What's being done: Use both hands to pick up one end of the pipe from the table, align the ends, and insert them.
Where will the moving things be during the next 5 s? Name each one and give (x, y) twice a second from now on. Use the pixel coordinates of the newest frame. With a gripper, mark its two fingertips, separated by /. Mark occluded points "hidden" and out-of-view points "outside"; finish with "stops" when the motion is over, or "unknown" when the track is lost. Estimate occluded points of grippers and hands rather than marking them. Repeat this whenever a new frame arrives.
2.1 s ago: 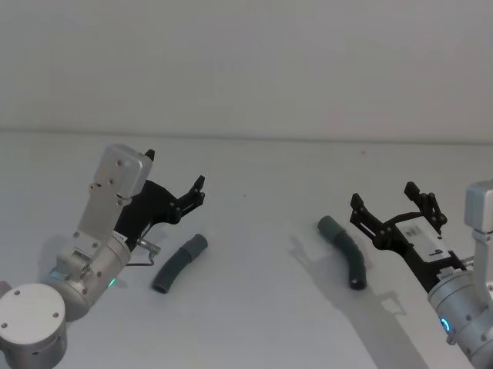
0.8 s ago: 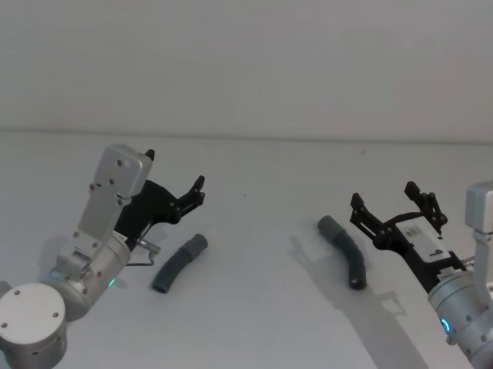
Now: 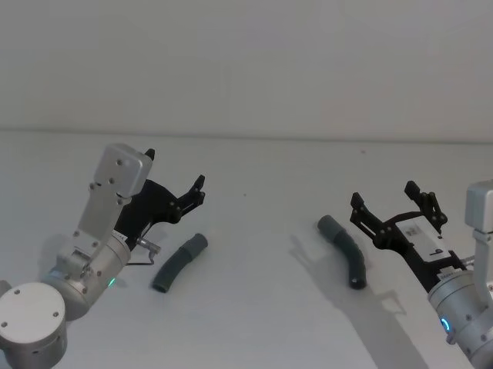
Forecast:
grey hose with white connector: (183, 258) (183, 258) (183, 258) (183, 258) (183, 258) (185, 258) (190, 258) stops
left gripper: (152, 150)/(203, 176) (164, 160)/(210, 191) (177, 183)/(216, 218) (167, 199)/(207, 231) (157, 215)/(197, 245) (156, 220)/(197, 249) (161, 219)/(202, 245) (166, 220)/(208, 244) (174, 218)/(217, 240) (173, 224)/(218, 243) (172, 230)/(216, 247)

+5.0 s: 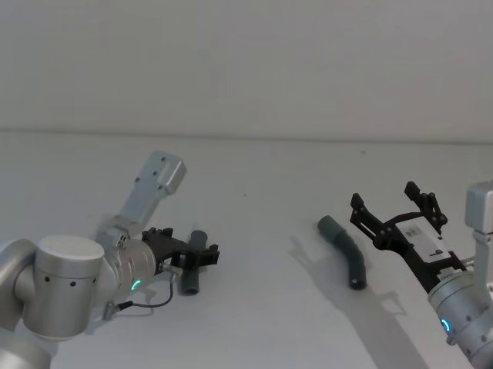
grey hose with white connector: (193, 258) (189, 255) (186, 253) (183, 251) (182, 251) stops
left gripper: (172, 230)/(216, 247) (173, 232)/(212, 248) (175, 235)/(208, 248) (176, 238)/(203, 249) (178, 239)/(201, 249) (180, 240)/(199, 249) stops
right gripper: (355, 194)/(409, 183) (355, 193)/(409, 182) (355, 192)/(410, 180) (355, 191)/(410, 179) (354, 192)/(408, 180) (352, 193)/(406, 181) (344, 209)/(395, 193) (333, 228)/(381, 209) (328, 239)/(374, 218) (326, 244)/(371, 225) (322, 249)/(366, 233)

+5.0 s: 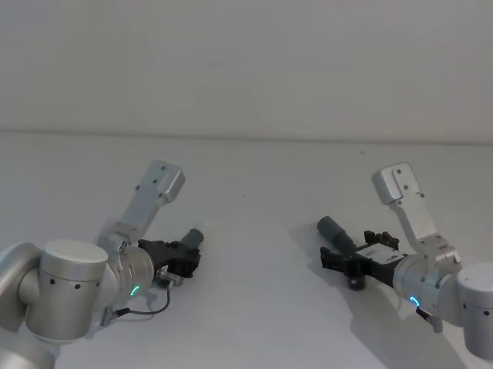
grey hose with white connector: (180, 253) (180, 253) (180, 253) (180, 253) (180, 253) (188, 227) (200, 211) (204, 219) (208, 232) (213, 247) (218, 252)
grey hose with wide socket: (346, 249) (345, 249) (344, 250) (342, 250) (339, 251) (346, 224) (357, 214) (360, 238) (360, 266) (355, 278) (345, 279)
left gripper: (180, 244)/(199, 252) (180, 244)/(199, 252) (180, 244)/(199, 252) (180, 243)/(199, 252) (180, 243)/(199, 251) (187, 216)/(206, 227) (200, 200)/(217, 213) (203, 206)/(220, 224) (207, 219)/(220, 240) (214, 231)/(225, 254) (220, 237)/(230, 260)
right gripper: (322, 249)/(366, 233) (324, 250)/(360, 237) (327, 251)/(354, 241) (330, 251)/(351, 241) (333, 250)/(348, 241) (339, 222)/(356, 213) (350, 218)/(365, 204) (355, 242)/(366, 224) (356, 270)/(363, 249) (351, 284)/(356, 260) (342, 286)/(346, 261)

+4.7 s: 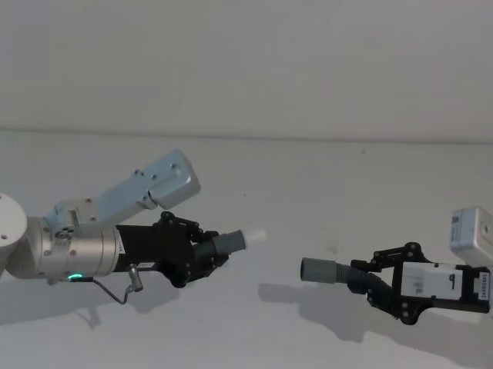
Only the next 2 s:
grey hose with white connector: (216, 249) (220, 254) (222, 260) (226, 265) (231, 269)
grey hose with wide socket: (351, 280) (341, 279) (336, 273) (332, 269) (329, 269)
left gripper: (217, 233)/(228, 257) (222, 239)/(232, 263) (225, 244)/(234, 268) (229, 250)/(237, 274) (236, 254)/(243, 278)
right gripper: (348, 286)/(352, 261) (338, 286)/(341, 261) (331, 279)/(334, 255) (327, 275)/(330, 251) (324, 275)/(326, 250)

